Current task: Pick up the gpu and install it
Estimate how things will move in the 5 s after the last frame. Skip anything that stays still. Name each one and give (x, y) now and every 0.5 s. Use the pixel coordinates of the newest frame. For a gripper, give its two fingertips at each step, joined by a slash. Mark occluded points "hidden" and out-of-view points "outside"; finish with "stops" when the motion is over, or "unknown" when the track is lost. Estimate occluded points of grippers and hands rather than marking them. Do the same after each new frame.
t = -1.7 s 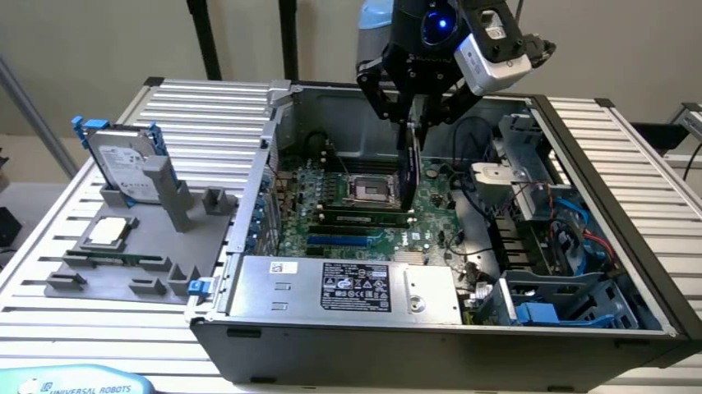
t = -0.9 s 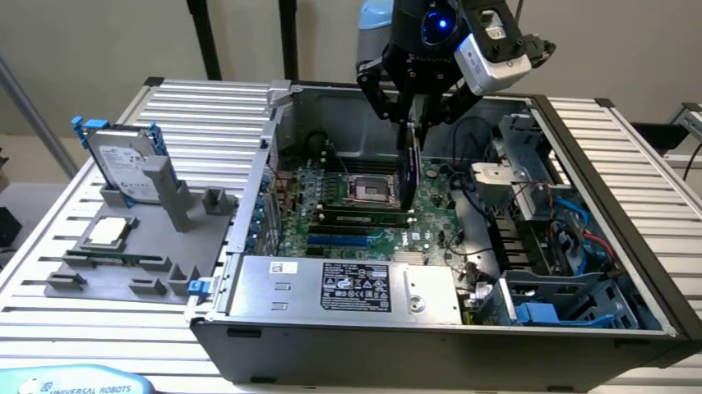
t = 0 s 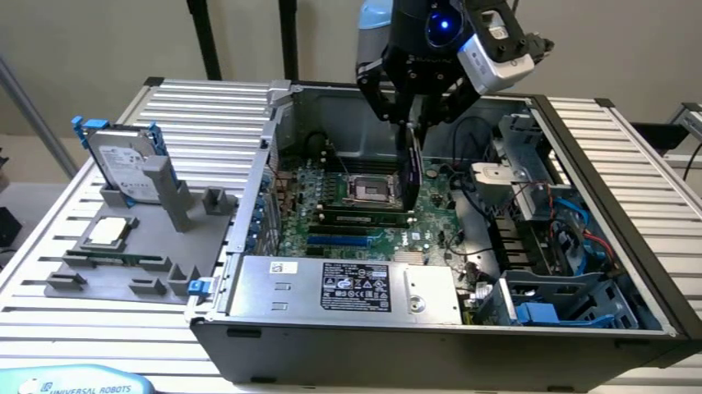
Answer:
black graphics card: (409, 163) (409, 163) (409, 163) (408, 163) (407, 164) (406, 165) (404, 166) (402, 168) (400, 170) stops
gripper: (415, 147)/(401, 146) (414, 147)/(400, 148) (413, 148)/(400, 149) (412, 149)/(399, 151) (411, 150)/(398, 153) (410, 151)/(398, 155) (408, 153)/(397, 158) (406, 157)/(396, 162) (404, 160)/(395, 166) (403, 164)/(395, 171) (401, 168)/(394, 175)

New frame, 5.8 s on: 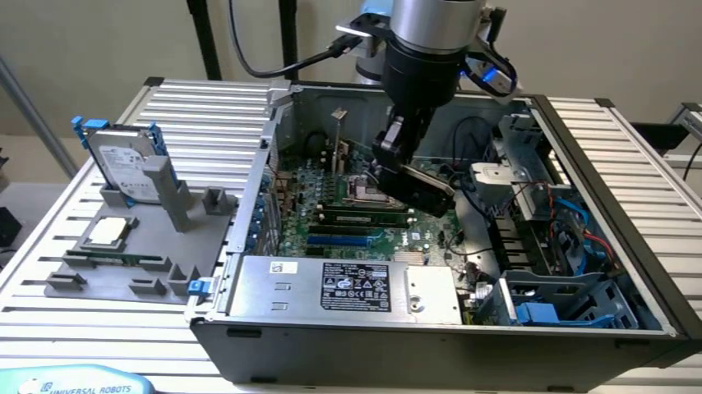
black graphics card: (394, 176) (393, 178) (391, 180) (390, 182) (390, 184) (387, 186) (383, 188) (371, 193) (360, 197) (353, 201) (349, 204)
gripper: (398, 173)/(393, 181) (397, 176)/(393, 184) (395, 179)/(392, 187) (394, 181)/(392, 190) (392, 183)/(392, 192) (391, 184)/(392, 193) (384, 186)/(385, 195) (374, 189)/(374, 198) (363, 192)/(363, 202) (355, 198)/(355, 208) (347, 202)/(347, 212)

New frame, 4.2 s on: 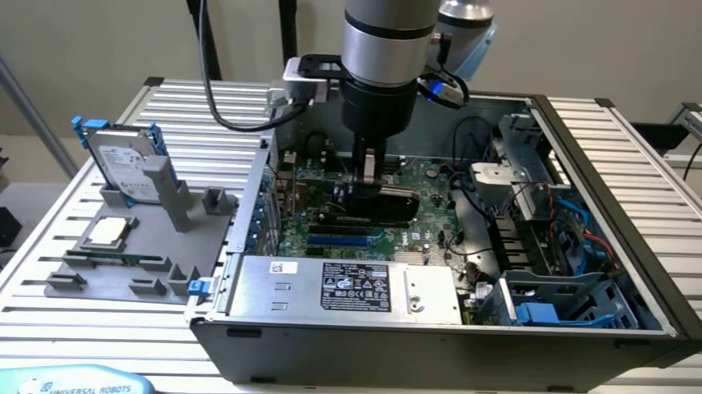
black graphics card: (355, 199) (352, 202) (348, 206) (344, 209) (340, 212) (339, 214) stops
gripper: (360, 194)/(360, 204) (351, 200)/(351, 210) (348, 204)/(348, 213) (348, 207)/(348, 217) (346, 209)/(345, 219) (343, 210)/(343, 220) stops

